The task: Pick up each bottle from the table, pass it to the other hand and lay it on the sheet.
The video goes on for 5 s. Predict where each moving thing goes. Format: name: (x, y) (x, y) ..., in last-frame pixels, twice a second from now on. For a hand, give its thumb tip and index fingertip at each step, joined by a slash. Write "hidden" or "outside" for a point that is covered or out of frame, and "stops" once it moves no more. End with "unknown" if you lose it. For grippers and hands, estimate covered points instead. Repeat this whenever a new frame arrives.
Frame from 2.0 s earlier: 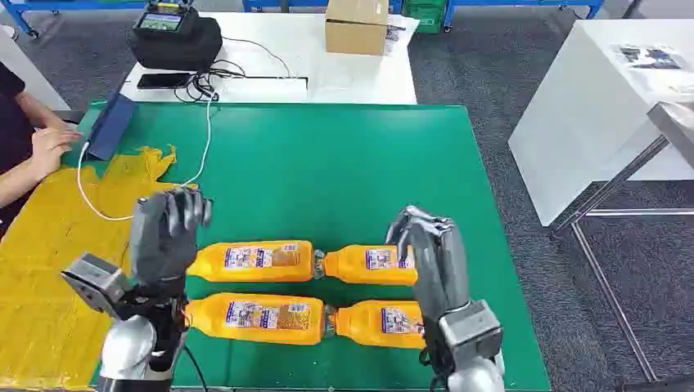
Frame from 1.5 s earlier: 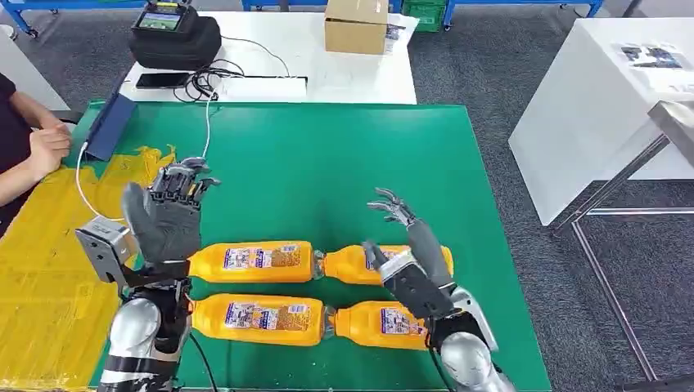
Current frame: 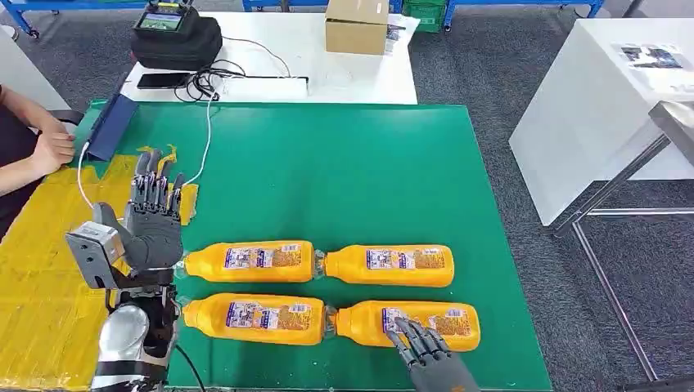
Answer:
orange detergent bottle: (406, 325) (406, 325) (406, 327) (412, 350) (395, 334) (362, 292) (347, 251) (335, 209) (286, 207) (253, 225) (257, 230)
left robot hand: (101, 205)/(144, 153) (101, 205)/(145, 154) (100, 201)/(145, 153) (112, 183)/(158, 139) (114, 182)/(164, 138) (108, 192)/(164, 145) (155, 202)/(186, 143) (214, 213)/(214, 139) (247, 217)/(229, 137) (257, 225)/(241, 146) (267, 235)/(250, 173)
right robot hand: (388, 390)/(388, 332) (414, 355)/(410, 284) (414, 355)/(420, 287) (430, 378)/(439, 318) (414, 372)/(425, 309) (377, 345)/(389, 273) (357, 308)/(373, 241) (341, 268)/(362, 211) (297, 269)/(318, 212) (266, 291)/(287, 229) (269, 295)/(291, 234)
person's right hand: (63, 134)/(75, 142) (62, 135)/(74, 143) (62, 136)/(75, 143) (63, 136)/(76, 143) (63, 137)/(76, 143) (64, 137)/(77, 144) (71, 127)/(84, 128) (79, 114)/(92, 109) (86, 106)/(104, 98) (86, 106)/(101, 98) (91, 102)/(110, 93)

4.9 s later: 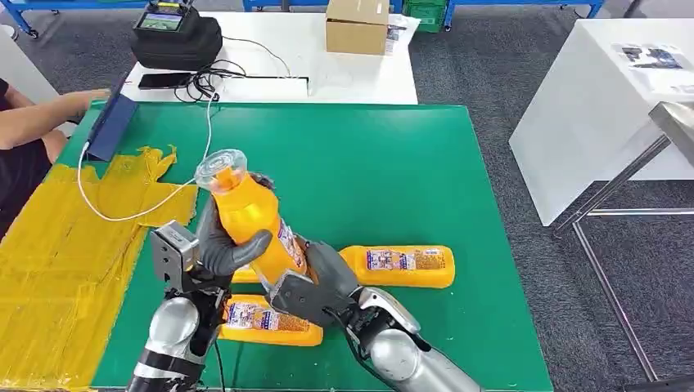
orange detergent bottle: (257, 230) (257, 231) (226, 210) (160, 231) (149, 233) (155, 236) (155, 235) (154, 233) (116, 235) (68, 238) (25, 239)
orange detergent bottle: (252, 318) (252, 318) (252, 318) (252, 318) (252, 318) (237, 323) (226, 326) (217, 329) (219, 296) (225, 253) (233, 223)
left robot hand: (267, 235)/(249, 173) (268, 236)/(250, 174) (247, 227)/(211, 177) (193, 242)/(191, 191) (180, 246)/(183, 196) (192, 237)/(188, 186) (143, 201)/(148, 160) (78, 160)/(95, 131) (79, 170)/(101, 135) (97, 193)/(121, 146) (129, 217)/(147, 161)
right robot hand: (269, 295)/(291, 234) (269, 297)/(291, 236) (265, 310)/(263, 233) (261, 322)/(259, 247) (256, 335)/(268, 267) (249, 350)/(264, 285) (240, 355)/(255, 294) (232, 357)/(246, 301) (237, 343)/(255, 278) (245, 324)/(269, 248) (254, 312)/(282, 227)
person's right hand: (91, 102)/(110, 92) (91, 104)/(111, 95) (81, 117)/(98, 111) (44, 170)/(54, 173) (26, 194)/(35, 198) (35, 181)/(45, 186) (57, 194)/(72, 202) (82, 215)/(102, 227) (76, 215)/(86, 234) (62, 210)/(57, 238) (51, 206)/(35, 240)

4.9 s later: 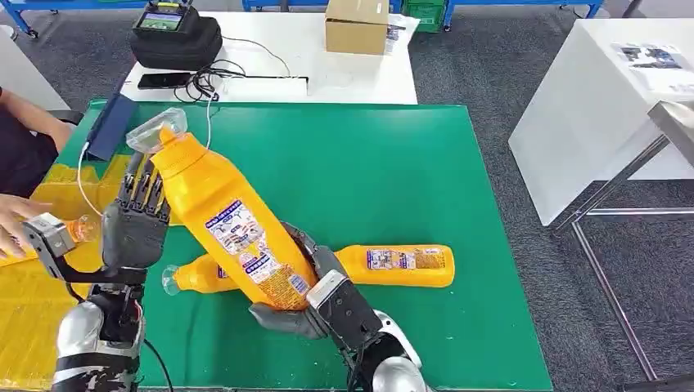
orange detergent bottle: (30, 240) (5, 235) (16, 153) (111, 92) (168, 70) stops
orange detergent bottle: (230, 220) (247, 236) (246, 239) (246, 251) (249, 258) (230, 230) (179, 187) (155, 182) (179, 172) (248, 179) (257, 171)
left robot hand: (112, 211)/(138, 155) (200, 240)/(184, 187) (211, 252)/(206, 174) (234, 256)/(236, 174) (250, 256)/(249, 188) (232, 237)/(210, 184) (175, 207)/(134, 165) (132, 216)/(103, 184) (107, 241)/(91, 207) (109, 235)/(73, 179) (117, 220)/(72, 154)
right robot hand: (252, 310)/(280, 224) (264, 323)/(293, 239) (264, 324)/(293, 242) (261, 332)/(294, 255) (260, 334)/(296, 264) (274, 320)/(301, 247) (312, 296)/(320, 219) (354, 285)/(357, 222) (385, 284)/(390, 228) (383, 304)/(398, 241) (384, 313)/(411, 248)
person's right hand: (51, 206)/(35, 240) outside outside (158, 41)/(173, 61) (125, 38)/(140, 56) (91, 36)/(106, 52) outside outside outside outside (79, 128)/(91, 118)

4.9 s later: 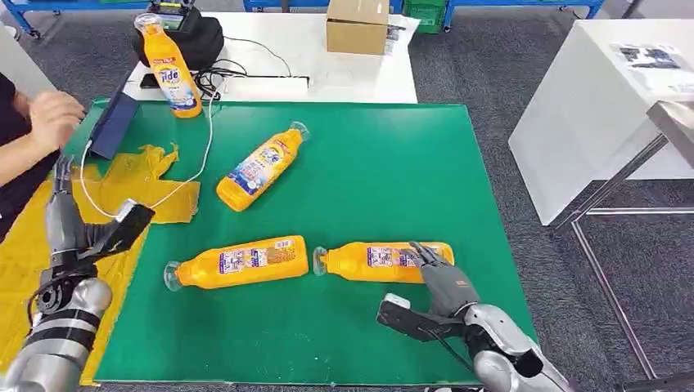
orange detergent bottle: (170, 69) (173, 74) (177, 79) (178, 81) (176, 78) (173, 73) stops
orange detergent bottle: (261, 168) (237, 183) (213, 198) (131, 227) (54, 246) (36, 232) (12, 196) (79, 109) (167, 87) stops
orange detergent bottle: (387, 262) (391, 258) (395, 253) (397, 251) (392, 237) (382, 206) (376, 185) (304, 190) (241, 215) (242, 221) (245, 224)
left robot hand: (114, 225)/(68, 158) (129, 200)/(86, 136) (144, 175)/(104, 114) (153, 165)/(114, 102) (156, 173)/(129, 122) (153, 198)/(150, 157) (147, 231)/(167, 166) (213, 219)/(193, 172) (243, 236)/(213, 191) (263, 246)/(218, 201) (266, 249)/(220, 201)
right robot hand: (382, 316)/(411, 249) (391, 300)/(411, 243) (400, 284)/(410, 237) (403, 277)/(409, 234) (401, 269)/(409, 228) (393, 249)/(408, 214) (382, 234)/(406, 199) (314, 244)/(337, 203) (256, 268)/(277, 220) (248, 277)/(276, 230) (249, 280)/(279, 235)
person's right hand: (72, 121)/(85, 108) (110, 156)/(117, 157) (149, 192)/(150, 206) (79, 219)/(92, 233) (48, 226)/(51, 245) (87, 221)/(87, 245) outside outside (134, 54)/(150, 67) (90, 68)/(107, 78) (63, 117)/(76, 127)
person's left hand: outside outside (64, 148)/(73, 157) (62, 149)/(70, 160) (60, 146)/(67, 157) (59, 140)/(65, 152) (57, 139)/(63, 151) outside (57, 136)/(64, 148) stops

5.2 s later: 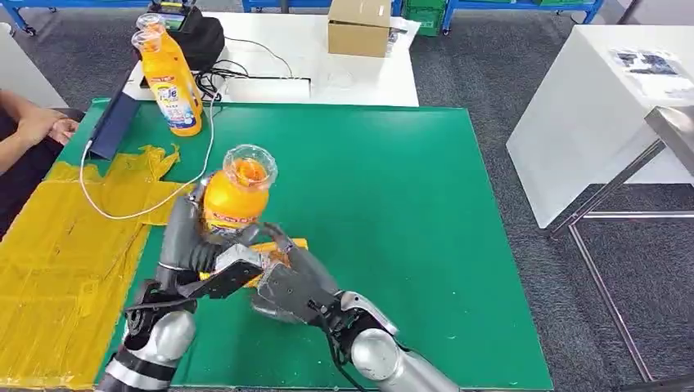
orange detergent bottle: (235, 204) (130, 211) (105, 247) (111, 256) (118, 263) (131, 282) (115, 255) (87, 248) (55, 246) (15, 251) hidden
orange detergent bottle: (243, 266) (243, 266) (243, 266) (242, 272) (241, 277) (240, 276) (238, 277) (242, 293) (248, 313) (250, 317) (298, 180)
left robot hand: (257, 228)/(210, 177) (159, 220)/(137, 181) (141, 253)/(121, 211) (149, 263)/(138, 210) (162, 254)/(152, 195) (166, 224)/(147, 167) (141, 150)/(126, 106) (152, 133)/(131, 95) (174, 130)/(143, 97) (173, 129)/(135, 88) (135, 159)/(89, 117)
right robot hand: (253, 302)/(265, 225) (227, 347)/(230, 253) (223, 350)/(221, 258) (228, 342)/(228, 252) (252, 300)/(255, 223) (277, 278)/(277, 214) (272, 279)/(272, 231) (267, 300)/(263, 256) (261, 325)/(254, 285) (263, 330)/(253, 290) (285, 214)/(314, 174)
person's right hand: (54, 112)/(68, 118) (57, 115)/(71, 121) (61, 122)/(74, 129) (61, 122)/(73, 129) (53, 136)/(66, 143) (35, 197)/(47, 210) (71, 211)/(76, 234) (80, 215)/(80, 244) (82, 215)/(77, 251) outside outside

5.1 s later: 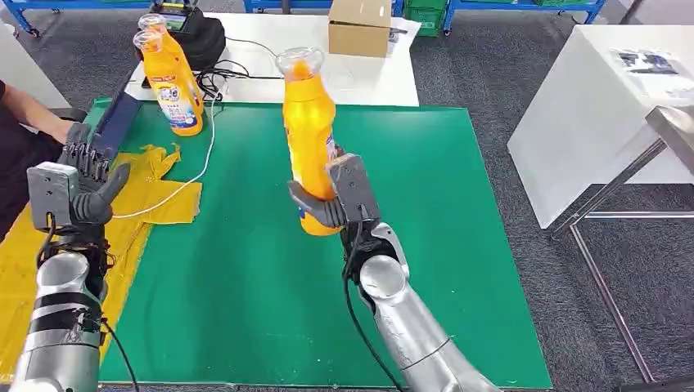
orange detergent bottle: hidden (84, 133) (161, 102) stops
orange detergent bottle: (310, 146) (275, 169) (222, 204) (205, 216) (199, 222) (199, 227) (207, 221) (129, 236) (84, 266) (100, 276) (116, 251)
left robot hand: (126, 167)/(78, 125) (159, 187)/(128, 147) (201, 215)/(190, 171) (205, 233)/(205, 160) (209, 246)/(220, 170) (212, 252)/(220, 186) (226, 248)/(217, 187) (162, 254)/(147, 201) (121, 280)/(119, 228) (132, 295)/(135, 235) (155, 278)/(129, 224)
right robot hand: (291, 185)/(329, 145) (265, 213)/(297, 164) (225, 254)/(244, 192) (208, 270)/(229, 206) (201, 278)/(223, 213) (201, 281)/(217, 204) (212, 290)/(229, 211) (259, 293)/(269, 215) (283, 293)/(287, 214) (285, 289)/(287, 210) (284, 293)/(290, 217)
person's right hand: outside outside (146, 101)/(165, 109) (85, 106)/(101, 114) (60, 112)/(74, 119) (61, 112)/(75, 118) (59, 112)/(72, 118) (59, 114)/(72, 120) (61, 115)/(75, 121) (67, 118)/(81, 123) (67, 116)/(80, 122)
person's left hand: (57, 132)/(67, 141) (62, 124)/(73, 131) (67, 119)/(79, 124) (64, 125)/(73, 132) (63, 128)/(70, 138) (64, 127)/(71, 135) (63, 128)/(70, 137) (62, 129)/(69, 138) (64, 129)/(71, 137) stops

